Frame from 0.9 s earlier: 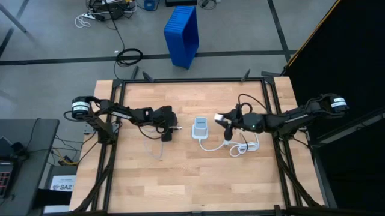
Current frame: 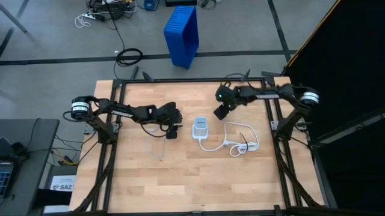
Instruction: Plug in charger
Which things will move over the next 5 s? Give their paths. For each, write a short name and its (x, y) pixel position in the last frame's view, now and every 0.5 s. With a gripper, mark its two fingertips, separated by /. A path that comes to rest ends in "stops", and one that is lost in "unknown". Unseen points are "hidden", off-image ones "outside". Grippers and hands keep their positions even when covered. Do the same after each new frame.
robot's left gripper: (183, 120)/(183, 126) (183, 122)/(183, 128) (181, 121)/(182, 128) (165, 106)/(166, 110) (144, 105)/(144, 106) (152, 118)/(152, 118) stops
robot's right gripper: (222, 110)/(225, 107) (224, 110)/(228, 106) (224, 105)/(229, 99) (231, 100)/(232, 96) (242, 106)/(242, 106) (239, 114)/(239, 114) stops

